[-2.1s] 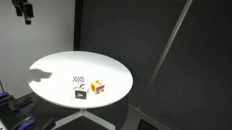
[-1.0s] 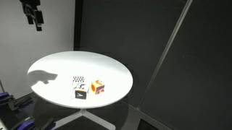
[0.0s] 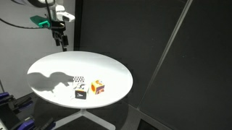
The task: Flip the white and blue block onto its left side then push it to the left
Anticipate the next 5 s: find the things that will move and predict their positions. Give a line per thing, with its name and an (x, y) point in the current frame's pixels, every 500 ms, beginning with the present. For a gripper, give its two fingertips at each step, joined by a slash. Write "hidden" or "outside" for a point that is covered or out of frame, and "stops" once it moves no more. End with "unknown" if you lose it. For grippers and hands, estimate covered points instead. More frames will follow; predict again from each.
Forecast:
gripper: (64, 51)/(58, 46) (70, 58)/(64, 53) (72, 59)/(66, 54) (72, 62)/(66, 58) (75, 67)/(69, 62) (78, 69)/(72, 64) (80, 73)/(74, 68) (83, 75)/(77, 70) (84, 79)/(78, 74) stops

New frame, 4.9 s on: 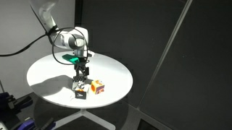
white and blue block: (78, 82) (78, 82) (78, 82) (78, 82) (78, 82) (78, 82) (77, 82) (76, 82) (75, 81) (72, 81) (70, 81)
gripper: (85, 80)/(78, 76) (84, 81)/(78, 78) (85, 82)/(78, 78) (85, 81)/(78, 78) (85, 81)/(78, 78) (84, 80)/(77, 78) (83, 79)/(76, 77) (83, 78)/(75, 77) (81, 78)/(74, 77) (77, 78)/(70, 77) (69, 77)/(61, 76)

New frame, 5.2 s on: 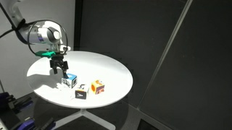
gripper: (65, 75)/(57, 74) (60, 72)/(52, 69) (57, 69)/(50, 65) (57, 66)/(51, 62) (63, 68)/(58, 63) (70, 71)/(66, 66) (76, 74)/(72, 69) (79, 77)/(75, 72) (81, 79)/(76, 74) (82, 80)/(77, 76) (83, 81)/(78, 76)

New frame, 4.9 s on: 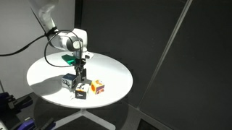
white and blue block: (69, 81) (69, 81) (69, 81) (69, 81) (69, 81) (69, 80) (67, 80) (66, 80) (63, 79) (59, 77) (54, 76)
gripper: (82, 81)/(78, 76) (83, 81)/(78, 76) (83, 82)/(78, 77) (84, 82)/(78, 78) (84, 82)/(79, 78) (84, 82)/(77, 79) (82, 82)/(75, 79) (80, 81)/(73, 79) (77, 80)/(70, 78) (73, 78)/(66, 76) (68, 77)/(60, 75)

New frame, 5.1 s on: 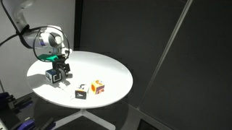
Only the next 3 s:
white and blue block: (54, 76) (49, 74) stops
gripper: (67, 77)/(59, 75) (61, 76)/(53, 74) (58, 73)/(51, 70) (55, 69)/(50, 65) (52, 65)/(48, 61) (51, 61)/(45, 56) (50, 57)/(43, 52)

